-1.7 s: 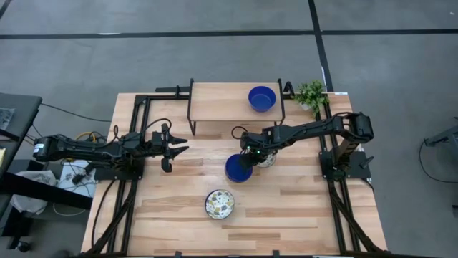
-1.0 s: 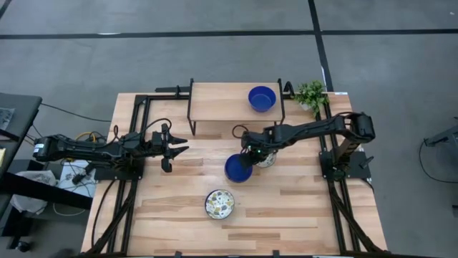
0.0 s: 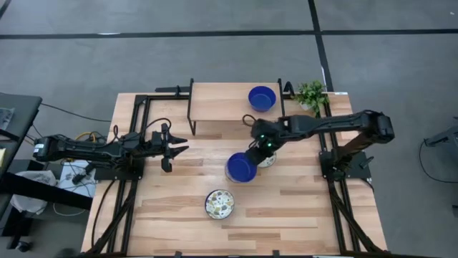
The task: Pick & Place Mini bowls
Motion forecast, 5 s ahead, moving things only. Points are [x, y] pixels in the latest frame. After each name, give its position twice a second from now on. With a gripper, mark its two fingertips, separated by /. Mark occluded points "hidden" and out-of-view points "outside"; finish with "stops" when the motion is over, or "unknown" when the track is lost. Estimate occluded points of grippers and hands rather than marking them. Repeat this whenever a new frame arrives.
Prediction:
blue bowl: [242, 167] [246, 164] [251, 161] [269, 162] [263, 164] [263, 160] [283, 151] [291, 130] [288, 85] [262, 78] [258, 83]
robot's right gripper: [252, 160]/[252, 160] [262, 158]/[262, 158] [259, 153]/[259, 153] [267, 149]/[267, 149] [258, 152]/[258, 152] [288, 164]/[288, 164] [307, 149]/[307, 149] [305, 124]/[305, 124] [307, 77]/[307, 77] [272, 69]/[272, 69] [274, 90]/[274, 90]

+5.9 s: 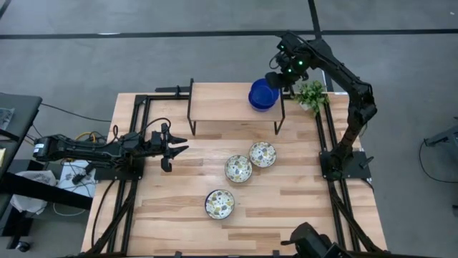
robot's right gripper: [276, 88]/[276, 88] [274, 89]/[274, 89] [275, 90]/[275, 90] [274, 90]/[274, 90] [274, 90]/[275, 90] [272, 91]/[277, 90] [272, 92]/[276, 90] [273, 109]/[275, 105] [281, 140]/[284, 136] [278, 164]/[282, 160] [258, 187]/[259, 183]

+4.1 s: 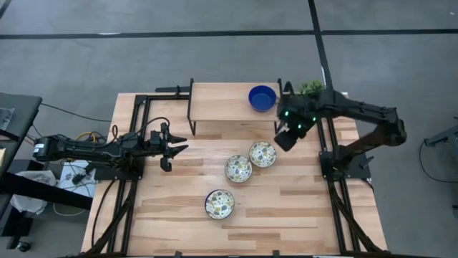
robot's left gripper: [188, 140]/[189, 146] [188, 140]/[189, 146] [189, 141]/[190, 147] [190, 142]/[190, 147] [191, 149]/[191, 155] stops
robot's right gripper: [283, 145]/[287, 141] [273, 167]/[276, 164] [258, 191]/[259, 187] [243, 200]/[247, 198] [233, 200]/[237, 199] [231, 195]/[235, 194] [236, 191]/[241, 190] [235, 193]/[241, 191] [231, 198]/[236, 195] stops

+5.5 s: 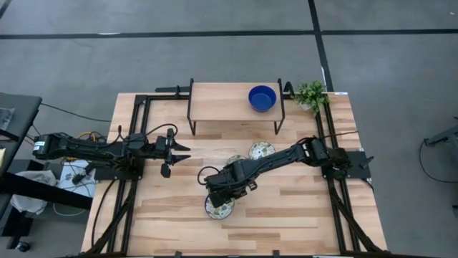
white floral patterned bowl: [220, 204] [219, 204] [218, 204] [215, 204] [214, 199] [226, 195] [248, 197] [267, 198] [271, 189] stops
robot's right gripper: [229, 201]/[234, 199] [230, 198]/[231, 198] [231, 198]/[231, 198] [226, 197]/[226, 197] [225, 189]/[225, 189] [239, 181]/[239, 181] [244, 193]/[244, 193] [280, 185]/[280, 185] [280, 181]/[280, 181] [279, 187]/[279, 187] [280, 186]/[280, 186]

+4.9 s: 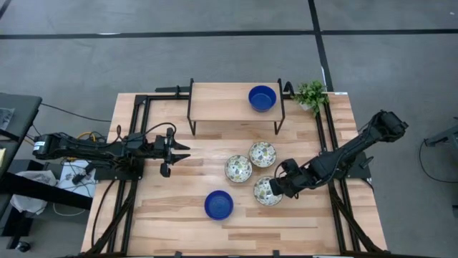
robot's left gripper: [191, 149]/[191, 155] [191, 149]/[191, 155] [191, 149]/[190, 155] [191, 149]/[190, 155] [191, 149]/[190, 155] [191, 148]/[190, 154] [186, 157]/[183, 161] [207, 170]/[205, 175] [210, 169]/[208, 174] [211, 165]/[209, 170] [211, 165]/[209, 170]
robot's right gripper: [280, 186]/[280, 186] [277, 190]/[278, 190] [276, 190]/[280, 189] [275, 190]/[279, 189] [282, 185]/[285, 185] [280, 168]/[283, 168] [291, 161]/[294, 160] [297, 148]/[298, 147] [310, 137]/[310, 135] [317, 150]/[314, 145] [300, 164]/[298, 159]

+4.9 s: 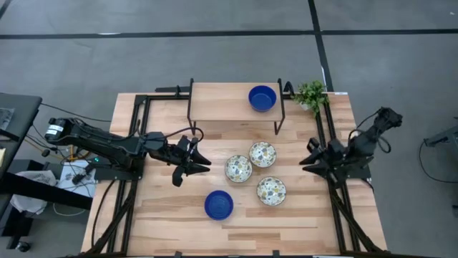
robot's left gripper: [211, 165]/[209, 170] [211, 168]/[209, 173] [218, 182]/[216, 188] [211, 198]/[210, 203] [214, 199]/[214, 204] [211, 213]/[210, 218] [205, 219]/[203, 224] [209, 215]/[207, 220] stops
robot's right gripper: [302, 168]/[299, 164] [305, 156]/[302, 152] [298, 166]/[295, 162] [296, 167]/[294, 163] [296, 167]/[294, 163] [295, 165]/[293, 161] stops

